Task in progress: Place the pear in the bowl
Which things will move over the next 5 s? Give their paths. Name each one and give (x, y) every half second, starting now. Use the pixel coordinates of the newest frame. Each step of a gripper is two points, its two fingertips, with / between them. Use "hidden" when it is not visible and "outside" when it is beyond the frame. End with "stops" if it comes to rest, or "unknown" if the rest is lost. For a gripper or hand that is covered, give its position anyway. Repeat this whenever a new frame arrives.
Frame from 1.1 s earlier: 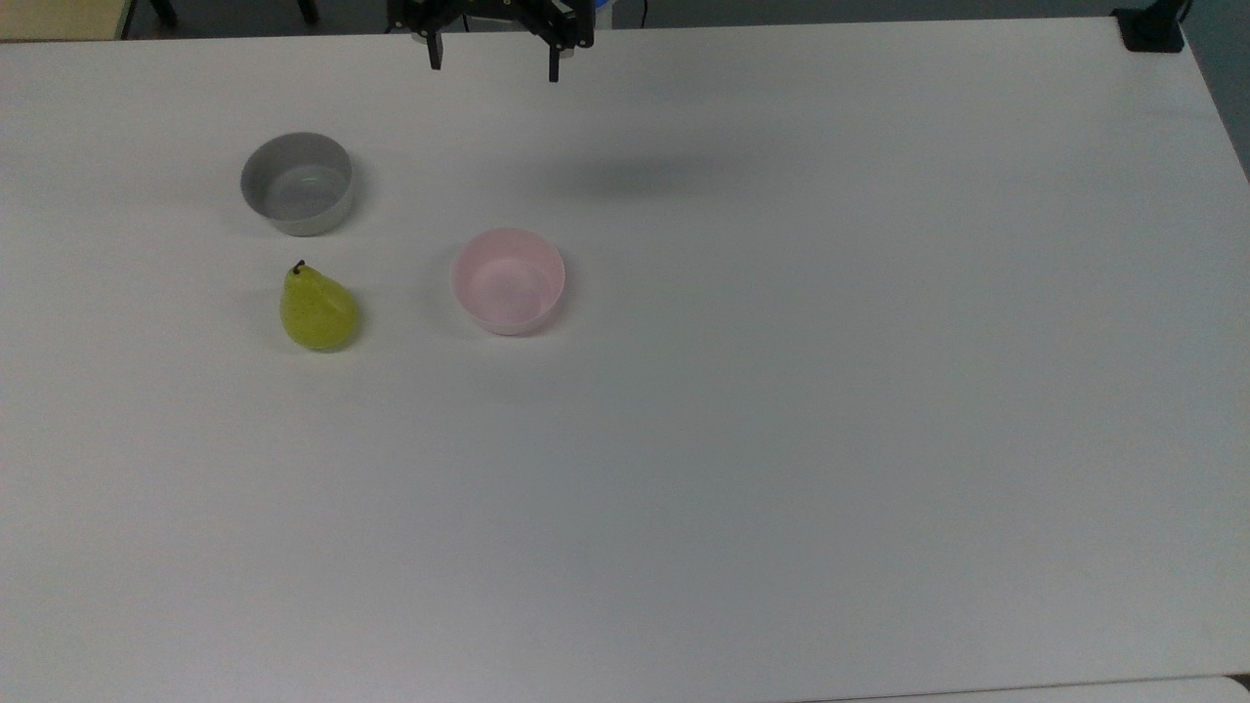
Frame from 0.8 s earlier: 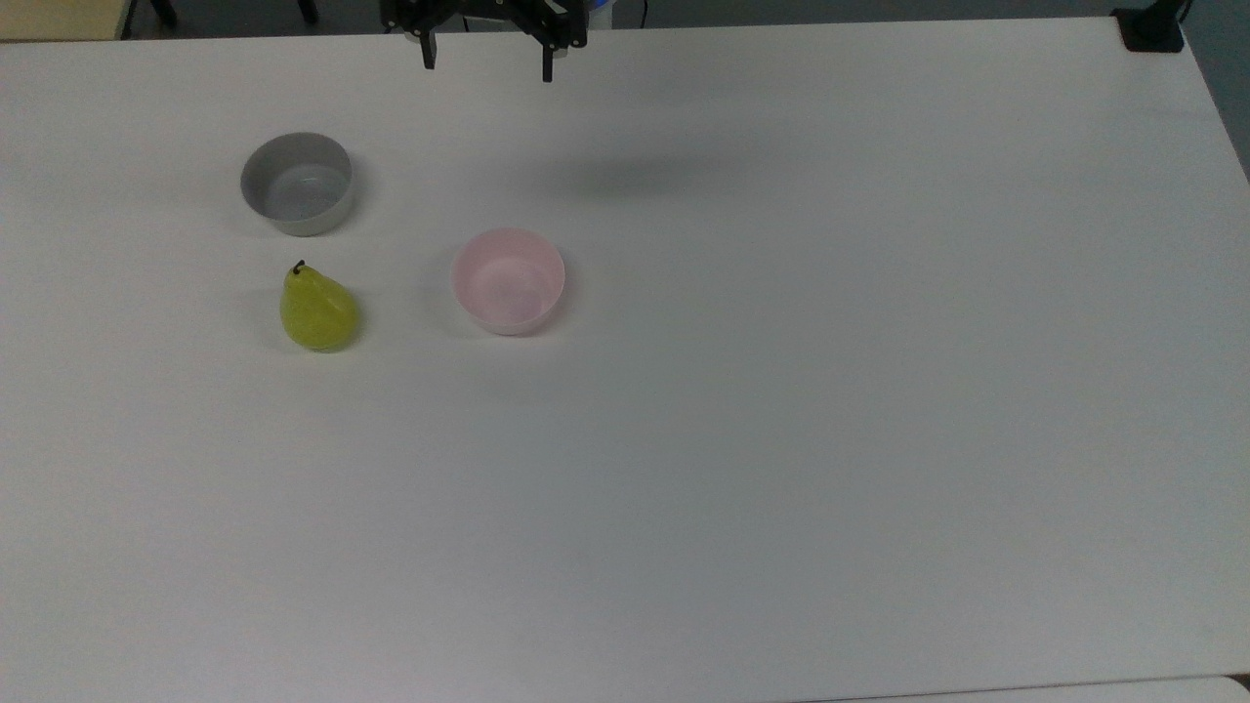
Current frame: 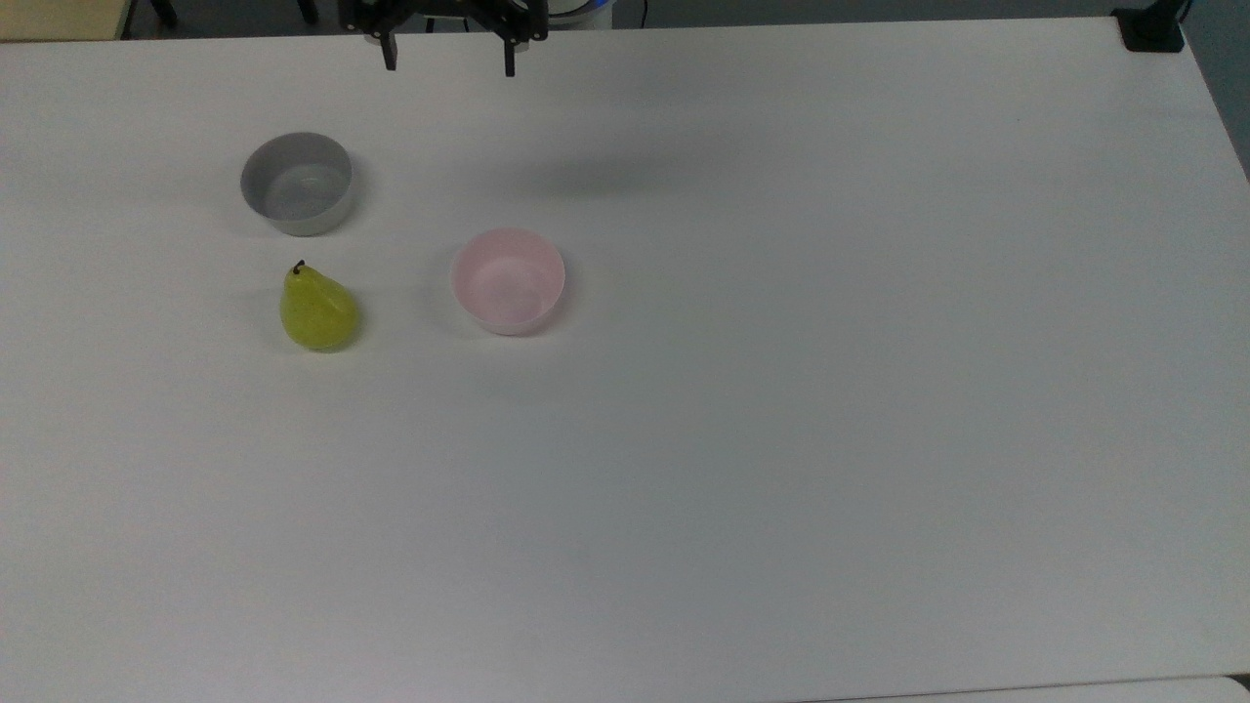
green pear: (320, 309) (320, 309) (320, 309) (320, 309) (320, 309) (319, 309) (316, 311) (314, 312) (301, 286) (275, 223) (330, 196)
gripper: (398, 65)/(506, 70) (278, 110)/(386, 116) (219, 146)/(323, 147) (243, 234)/(339, 233) (262, 277)/(353, 275) (273, 305)/(360, 302) (273, 314)/(358, 311) (282, 317)/(350, 314) (277, 303)/(346, 300) (224, 214)/(306, 215) (277, 202)/(360, 198)

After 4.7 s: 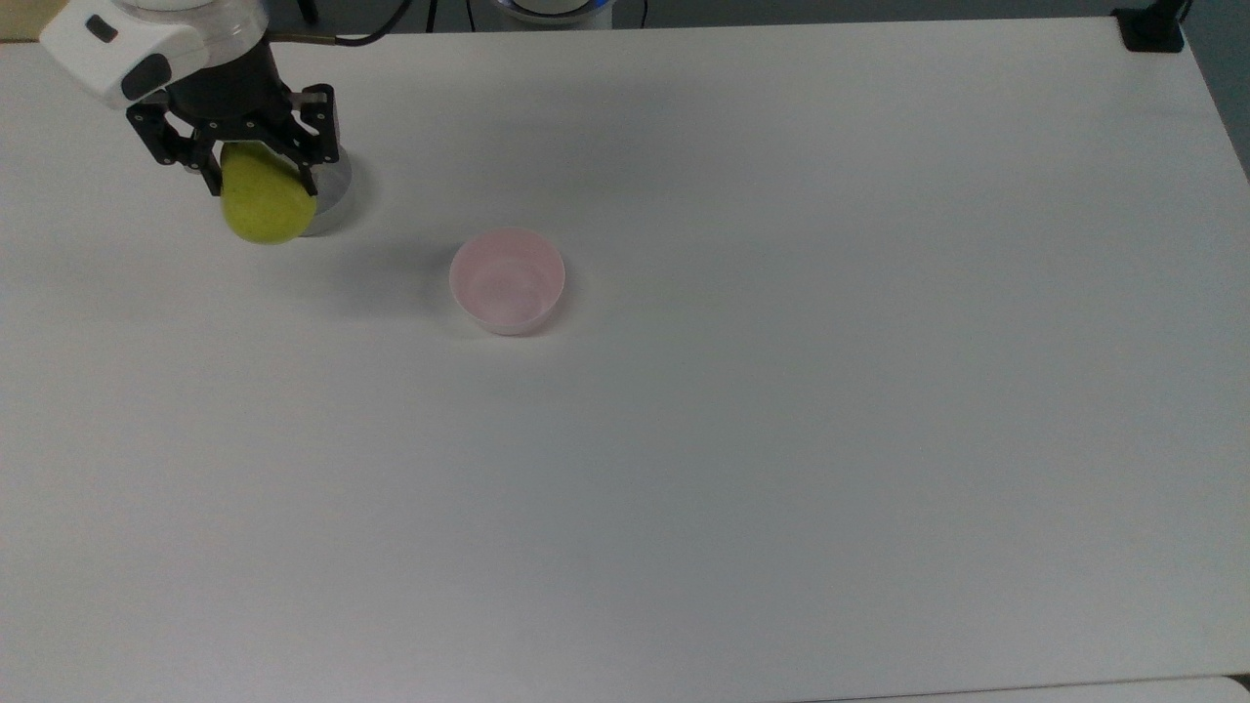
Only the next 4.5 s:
green pear: (266, 191) (389, 199) (474, 176) (502, 186) (505, 238) (503, 261) (503, 271) stops
gripper: (225, 191)/(309, 191) (345, 211)/(427, 206) (452, 167)/(529, 158) (466, 185)/(539, 176) (475, 253)/(542, 244) (473, 270)/(539, 261) (475, 276)/(539, 266) (466, 274)/(549, 263) (440, 229)/(535, 223) (420, 133)/(527, 141)

